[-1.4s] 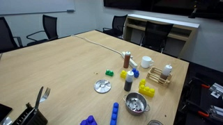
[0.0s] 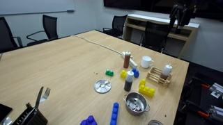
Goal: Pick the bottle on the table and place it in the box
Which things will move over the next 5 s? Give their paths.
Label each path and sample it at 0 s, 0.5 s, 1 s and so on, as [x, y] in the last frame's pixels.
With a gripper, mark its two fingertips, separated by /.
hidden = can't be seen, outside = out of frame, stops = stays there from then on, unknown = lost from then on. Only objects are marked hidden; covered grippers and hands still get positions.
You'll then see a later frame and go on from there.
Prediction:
squeeze bottle with dark liquid: [129, 81] [129, 81] [129, 81] [129, 81] [129, 81] [129, 81] [129, 80] [134, 70] [144, 63] [155, 61] [159, 61]
gripper: [170, 28]/[176, 33] [168, 27]/[173, 33] [143, 48]/[146, 54] [132, 64]/[135, 72] [131, 71]/[135, 79] [130, 74]/[133, 81] [130, 73]/[131, 77] [135, 64]/[136, 67] [149, 53]/[148, 55] [160, 55]/[158, 57] [163, 55]/[159, 58]

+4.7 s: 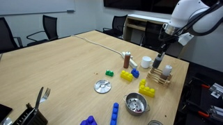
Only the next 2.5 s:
squeeze bottle with dark liquid: [158, 60] [159, 62] [159, 66] [157, 69] stops
gripper: [162, 54]/[159, 56] [163, 56]/[159, 58] [163, 60]/[159, 62] [160, 62]/[157, 65] [160, 63]/[156, 67] [160, 56]/[155, 60]

